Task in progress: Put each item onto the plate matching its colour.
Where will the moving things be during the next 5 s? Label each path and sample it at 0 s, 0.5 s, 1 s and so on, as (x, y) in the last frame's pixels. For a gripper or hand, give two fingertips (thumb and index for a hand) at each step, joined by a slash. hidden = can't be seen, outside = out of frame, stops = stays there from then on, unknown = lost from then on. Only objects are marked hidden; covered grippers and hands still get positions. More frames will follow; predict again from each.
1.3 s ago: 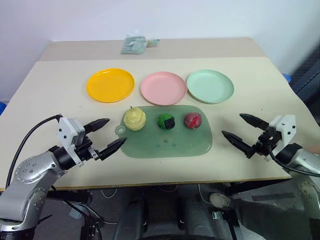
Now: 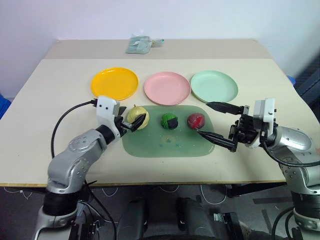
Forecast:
pale yellow pear: (138, 118) (137, 116) (115, 91) (106, 84) (105, 88) (104, 88) stops
red round fruit: (196, 121) (196, 121) (196, 121) (196, 121) (195, 121) (192, 122) (190, 123) (189, 124) (187, 118) (177, 95) (169, 90)
left gripper: (126, 106)/(146, 113) (130, 106)/(147, 110) (111, 83)/(124, 85) (99, 69)/(116, 69) (116, 95)/(132, 106) (133, 120)/(142, 145) (136, 127)/(144, 154) (132, 127)/(142, 152) (131, 126)/(143, 151) (126, 122)/(141, 146) (122, 120)/(140, 144)
right gripper: (206, 104)/(197, 131) (208, 104)/(196, 129) (206, 97)/(194, 122) (202, 92)/(190, 117) (199, 99)/(189, 120) (195, 109)/(188, 125) (190, 111)/(184, 125) (186, 111)/(181, 125) (184, 109)/(179, 122) (176, 87)/(168, 98) (173, 70)/(161, 83)
human hand: outside outside outside (309, 167)/(309, 160) (306, 165)/(306, 158) (305, 162)/(305, 156) stops

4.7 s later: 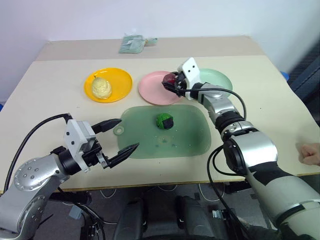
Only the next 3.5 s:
red round fruit: (170, 80) (169, 97) (166, 97) (170, 95) stops
green ball with black patch: (165, 121) (165, 121) (165, 121) (165, 123) (169, 116) (210, 76) (207, 92) (209, 92)
left gripper: (122, 120)/(139, 143) (122, 121)/(140, 145) (130, 119)/(144, 145) (130, 125)/(143, 149) (126, 124)/(141, 149) (125, 116)/(143, 139) (120, 100)/(141, 118) (106, 109)/(127, 122)
right gripper: (170, 73)/(162, 83) (175, 68)/(161, 83) (172, 102)/(163, 117) (167, 117)/(158, 134) (170, 111)/(160, 121) (210, 73)/(199, 78) (211, 83)/(198, 87) (227, 101)/(211, 115)

